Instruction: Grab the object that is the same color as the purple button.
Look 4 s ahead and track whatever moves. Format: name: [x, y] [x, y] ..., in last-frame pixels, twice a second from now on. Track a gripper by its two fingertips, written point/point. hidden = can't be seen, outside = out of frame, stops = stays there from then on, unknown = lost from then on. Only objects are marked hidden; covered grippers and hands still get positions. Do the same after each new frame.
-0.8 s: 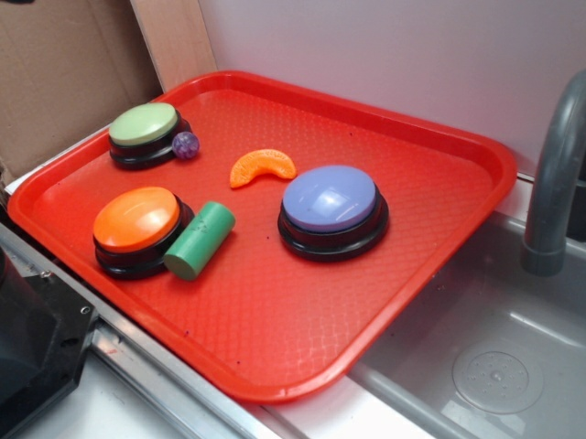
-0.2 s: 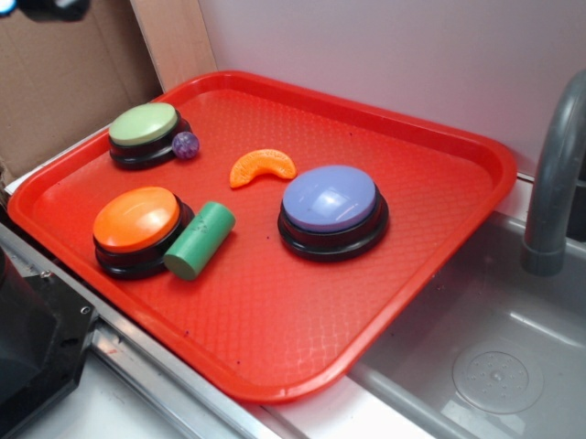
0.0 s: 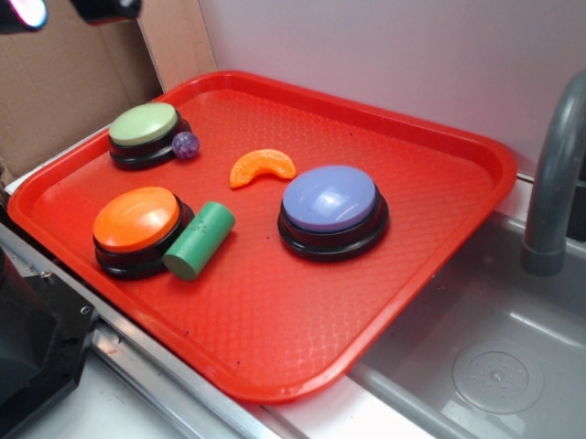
small purple ball: [186, 145] [186, 145] [186, 145] [186, 145] [186, 145] [185, 145] [179, 146] [179, 110] [190, 34]
robot's right gripper: [47, 32]/[118, 23] [117, 76]/[192, 50] [155, 115]/[216, 86] [160, 141]/[216, 114] [158, 156]/[210, 129] [154, 170]/[204, 142] [161, 164]/[198, 143] [167, 136]/[206, 123] [185, 52]/[228, 47]

